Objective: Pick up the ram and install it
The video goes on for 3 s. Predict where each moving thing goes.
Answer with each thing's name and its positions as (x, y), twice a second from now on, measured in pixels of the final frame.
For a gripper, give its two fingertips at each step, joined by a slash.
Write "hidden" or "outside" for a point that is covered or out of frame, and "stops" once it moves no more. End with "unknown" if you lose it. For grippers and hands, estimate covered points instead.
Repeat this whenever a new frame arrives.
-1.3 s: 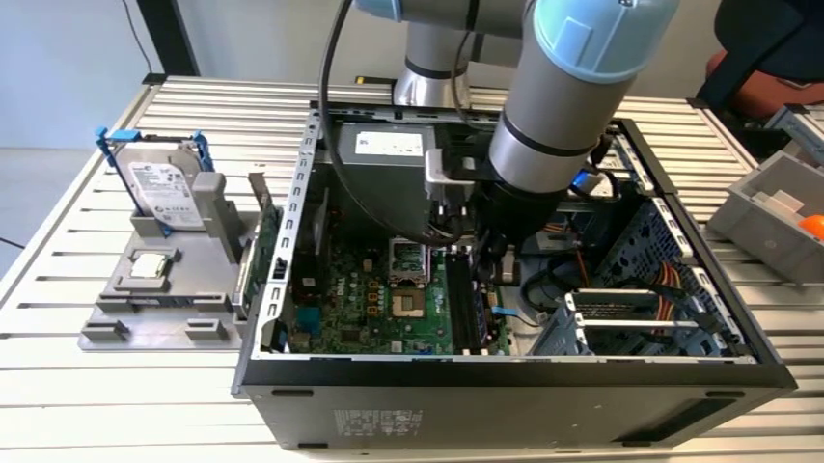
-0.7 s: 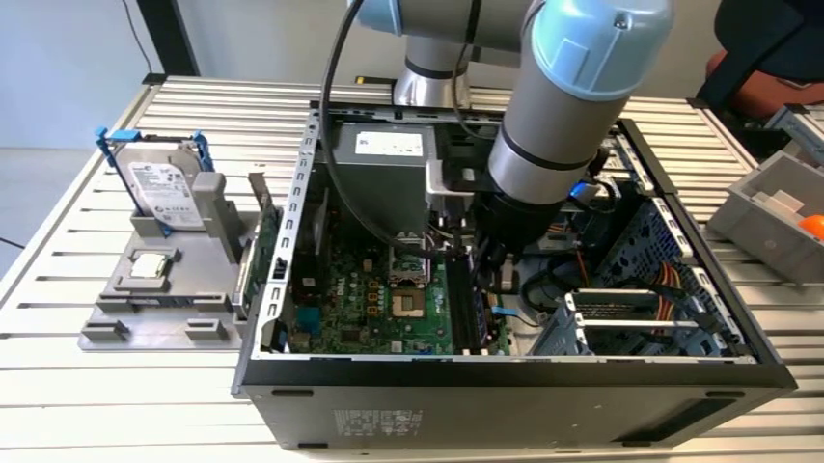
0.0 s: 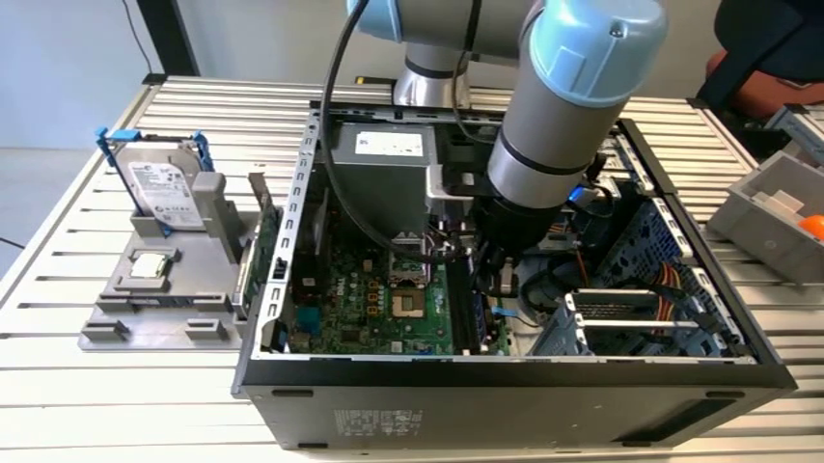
gripper: (478, 287)/(478, 287) (481, 278)/(481, 278) (485, 267)/(485, 267) (489, 255)/(489, 255) (494, 242)/(494, 242) (498, 229)/(498, 229) (497, 229)/(497, 229)

